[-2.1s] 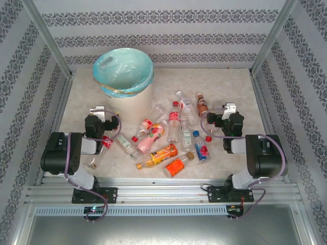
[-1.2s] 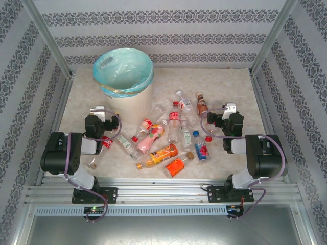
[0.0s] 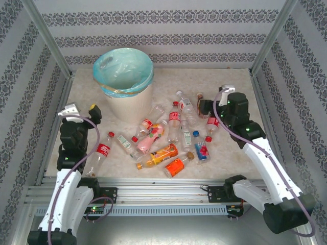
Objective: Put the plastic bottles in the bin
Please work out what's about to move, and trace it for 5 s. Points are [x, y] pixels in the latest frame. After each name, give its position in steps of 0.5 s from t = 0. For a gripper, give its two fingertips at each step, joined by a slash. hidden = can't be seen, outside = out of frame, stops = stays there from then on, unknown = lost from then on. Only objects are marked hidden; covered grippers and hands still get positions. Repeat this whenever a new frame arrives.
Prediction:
orange-label bottle with gold cap: [178, 165] [178, 165] [178, 165] [178, 165] [178, 165] [178, 165] [178, 166] [178, 165] [181, 163] [187, 139] [147, 57]
robot's left gripper: [75, 110]/[93, 105] [77, 110]/[94, 108] [99, 110]/[114, 116] [136, 131]/[148, 143] [164, 157]/[173, 167] [172, 159]/[181, 169] [174, 161]/[183, 170] [173, 162]/[181, 171] [177, 161]/[185, 169] [184, 137]/[192, 146] [144, 61]/[155, 67]
robot's right gripper: [203, 101]/[220, 101] [185, 143]/[199, 142] [188, 153]/[199, 156] [190, 156]/[200, 162] [208, 145]/[218, 152] [217, 140]/[228, 147] [216, 140]/[228, 147] [216, 140]/[228, 147] [216, 140]/[228, 147] [218, 128]/[229, 135] [205, 119]/[216, 124]

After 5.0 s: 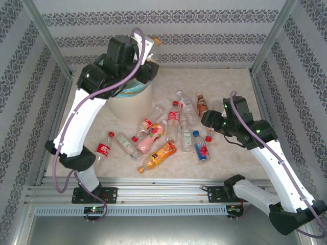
orange-label bottle with gold cap: [147, 57] [134, 59] hidden hidden hidden hidden hidden hidden hidden hidden hidden
clear cola bottle with red label: [173, 122] [173, 122] [173, 122] [173, 122] [173, 122] [173, 122] [173, 122] [173, 122] [174, 121] [175, 119] [177, 113]
robot's left gripper: [143, 60]/[155, 66] [127, 55]/[138, 58] [126, 65]/[138, 67] [126, 64]/[138, 66] [123, 52]/[136, 55] [115, 66]/[129, 70] [125, 112]/[136, 120] [122, 114]/[135, 123] [118, 117]/[131, 126] [117, 115]/[130, 125] [119, 108]/[133, 117]
robot's right gripper: [204, 119]/[216, 124] [202, 116]/[213, 121] [202, 116]/[214, 122] [202, 117]/[214, 123] [188, 118]/[200, 120] [181, 123]/[191, 123] [175, 126]/[185, 125] [170, 125]/[180, 125] [169, 126]/[179, 126] [170, 125]/[178, 125] [173, 119]/[181, 120]

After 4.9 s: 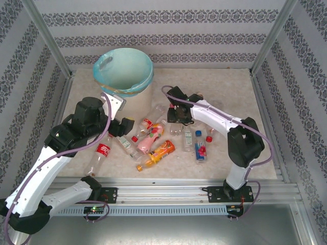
clear cola bottle with red label: [176, 114] [181, 108] [189, 106] [185, 106] [180, 107] [175, 102] [152, 86] [129, 69] [127, 70] [130, 76] [134, 82]
robot's left gripper: [118, 111]/[132, 120] [128, 96]/[143, 103] [158, 80]/[171, 83] [174, 79]/[183, 81] [175, 77]/[182, 79] [177, 72]/[179, 72] [121, 22]/[126, 24] [116, 34]/[121, 34] [121, 57]/[126, 57] [129, 69]/[134, 69] [132, 72]/[139, 73]
robot's right gripper: [172, 119]/[180, 120] [179, 116]/[187, 116] [186, 115]/[194, 116] [181, 114]/[187, 113] [178, 117]/[183, 114] [175, 116]/[186, 111] [193, 106]/[209, 100] [194, 107]/[209, 103] [194, 108]/[208, 104] stops

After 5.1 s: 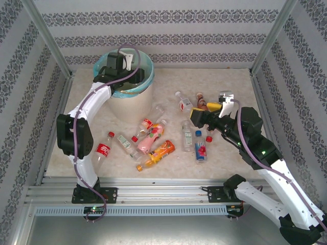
clear cola bottle with red label: [214, 120] [214, 120] [214, 120] [214, 120] [214, 120] [214, 120] [214, 120] [214, 120] [214, 120] [218, 120] [224, 119]
blue-label bottle with blue cap: [200, 147] [200, 147] [200, 147] [200, 147] [200, 147] [200, 147] [200, 147] [200, 147] [200, 147] [204, 149] [207, 150]
robot's left gripper: [131, 72]/[142, 73] [127, 68]/[144, 70] [119, 52]/[138, 55] [99, 44]/[121, 49] [113, 74]/[132, 83] [139, 96]/[152, 112] [145, 109]/[157, 125] [143, 112]/[155, 127] [140, 114]/[153, 128] stops
robot's right gripper: [192, 109]/[207, 105] [191, 109]/[206, 105] [188, 109]/[203, 106] [182, 107]/[198, 106] [185, 123]/[198, 122] [185, 133]/[198, 133] [181, 139]/[193, 137] [180, 140]/[191, 139] [179, 140]/[190, 139] [179, 145]/[192, 144] [180, 143]/[190, 142]

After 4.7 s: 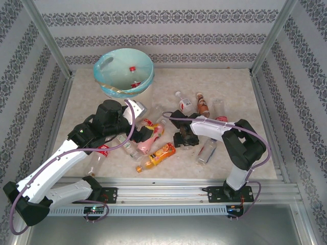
clear bottle with green cap: [186, 135] [186, 128] [187, 120] [181, 116] [175, 112] [175, 114] [174, 114] [168, 112] [139, 88] [117, 71] [120, 79]
robot's left gripper: [140, 114]/[153, 129] [140, 112]/[153, 126] [142, 103]/[157, 114] [158, 89]/[170, 100] [169, 87]/[172, 96] [172, 91]/[173, 98] [172, 93]/[173, 97] [161, 86]/[163, 91] [118, 52]/[127, 55] [108, 44]/[117, 45] [113, 57]/[120, 58]
robot's right gripper: [179, 145]/[191, 144] [180, 139]/[190, 138] [181, 129]/[192, 127] [171, 122]/[178, 116] [167, 127]/[171, 118] [167, 130]/[170, 121] [165, 131]/[168, 122] [171, 124]/[181, 109] [183, 111]/[198, 98] [186, 110]/[200, 101] [188, 111]/[202, 103]

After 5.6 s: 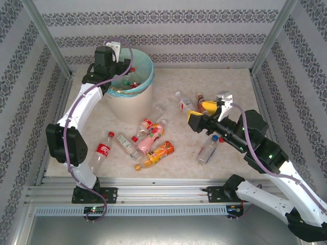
clear cola bottle with red label: [219, 121] [219, 121] [219, 121] [219, 121] [219, 121] [219, 121] [219, 121] [220, 122] [223, 119] [226, 115] [229, 112]
robot's left gripper: [110, 59]/[126, 61] [109, 55]/[126, 57] [103, 47]/[120, 50] [132, 59]/[148, 68] [171, 82]/[183, 92] [179, 88]/[190, 97] [179, 89]/[191, 97] [179, 89]/[191, 98] [178, 91]/[190, 99] [176, 90]/[188, 98] [178, 87]/[190, 93]
robot's right gripper: [188, 112]/[202, 104] [189, 110]/[203, 105] [194, 106]/[209, 106] [215, 105]/[229, 109] [211, 106]/[223, 109] [213, 112]/[226, 115] [214, 116]/[225, 118] [214, 119]/[226, 120] [219, 116]/[229, 117] [226, 108]/[236, 110] [222, 106]/[232, 108]

